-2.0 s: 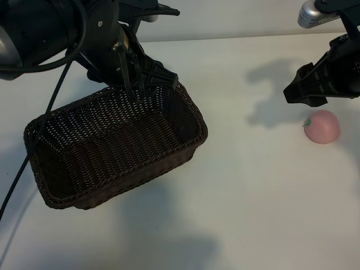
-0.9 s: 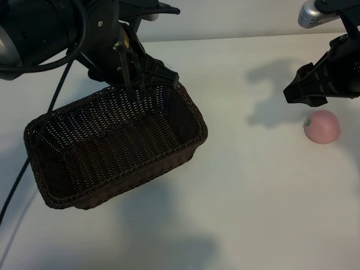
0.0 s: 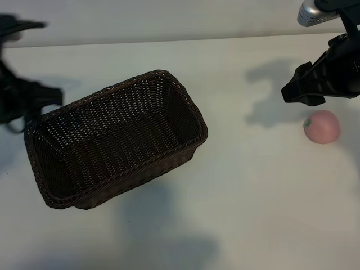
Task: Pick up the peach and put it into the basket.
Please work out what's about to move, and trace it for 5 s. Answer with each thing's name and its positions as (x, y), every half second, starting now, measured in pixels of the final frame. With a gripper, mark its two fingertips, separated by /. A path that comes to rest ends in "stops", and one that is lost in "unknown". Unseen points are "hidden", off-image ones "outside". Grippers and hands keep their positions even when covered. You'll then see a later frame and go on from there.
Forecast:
dark brown wicker basket: (116, 141) (116, 141) (116, 141) (116, 141) (121, 143) (128, 143) (135, 137) (139, 127) (133, 107) (146, 102) (164, 95)
robot's left gripper: outside/(35, 113) (13, 153)/(46, 140) (29, 170)/(59, 158) (40, 175)/(69, 164) (55, 187)/(76, 177) (58, 181)/(77, 172) (67, 158)/(80, 149) (65, 142)/(77, 133) (59, 128)/(70, 117) (54, 126)/(66, 116) (95, 95)/(107, 88)

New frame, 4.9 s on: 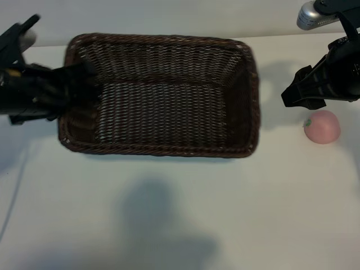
dark brown wicker basket: (160, 96) (175, 90) (177, 103) (178, 109) (179, 110) (181, 113) stops
robot's left gripper: (83, 100)/(96, 92) (103, 91)/(115, 83) (110, 109)/(121, 101) (112, 114)/(123, 106) (114, 119)/(125, 111) (115, 120)/(126, 112) (108, 118)/(132, 101) (85, 89)/(111, 77) outside/(30, 63) outside outside

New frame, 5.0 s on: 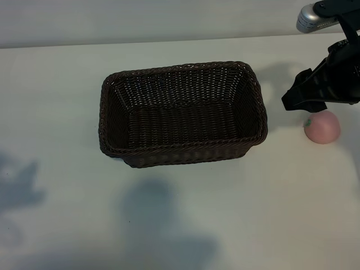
pink peach: (322, 127) (322, 127) (322, 127) (322, 127) (322, 127) (322, 127) (322, 127) (323, 128) (331, 104) (305, 91) (260, 89)
robot's right gripper: (287, 103)/(314, 95) (287, 103)/(314, 95) (287, 103)/(314, 95) (287, 103)/(314, 95) (295, 107)/(324, 102) (292, 116)/(320, 114) (308, 121)/(336, 121) (314, 129)/(321, 128) (328, 115)/(329, 115) (338, 66)/(340, 66) (271, 75)/(273, 75)

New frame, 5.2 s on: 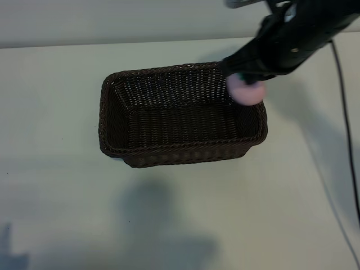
pink peach: (246, 88) (232, 100) (217, 112) (211, 128) stops
robot's right gripper: (246, 78)/(248, 77) (217, 89)/(218, 88) (213, 111)/(215, 110) (200, 111)/(224, 103) (226, 58)/(254, 46) (333, 24)/outside outside outside outside outside outside

